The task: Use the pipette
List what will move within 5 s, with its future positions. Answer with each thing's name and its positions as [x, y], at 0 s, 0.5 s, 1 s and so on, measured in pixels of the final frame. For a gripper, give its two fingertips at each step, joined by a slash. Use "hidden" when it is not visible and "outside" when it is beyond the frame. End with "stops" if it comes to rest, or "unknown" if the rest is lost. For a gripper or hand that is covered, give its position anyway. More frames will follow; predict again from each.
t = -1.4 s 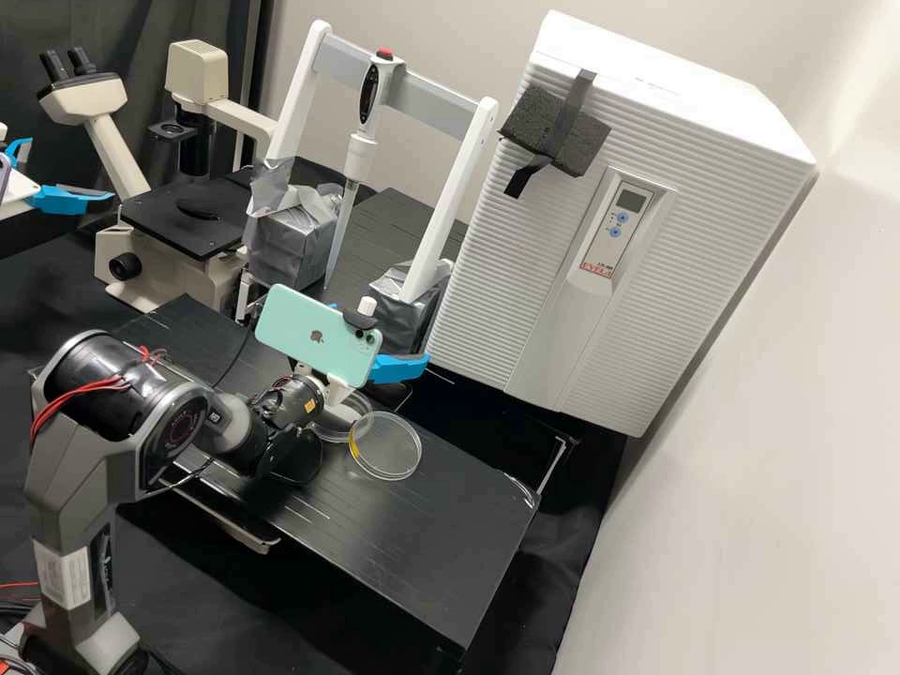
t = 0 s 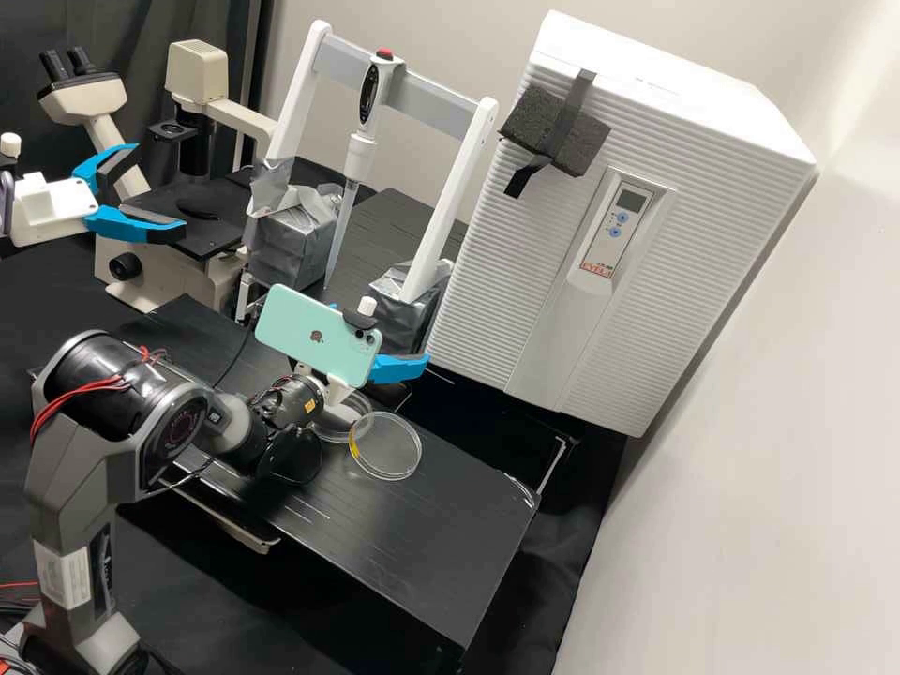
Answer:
robot's left gripper: [166, 224]/[122, 155] [160, 214]/[119, 144] [155, 203]/[113, 132] [156, 215]/[118, 142] stops
robot's right gripper: [425, 360]/[338, 309] [428, 354]/[340, 302] [429, 250]/[323, 193] [407, 169]/[297, 122] [408, 150]/[305, 113] [383, 155]/[351, 143] [391, 156]/[360, 144] [391, 156]/[360, 144] [387, 150]/[355, 139] [386, 149]/[355, 137] [380, 147]/[349, 132]

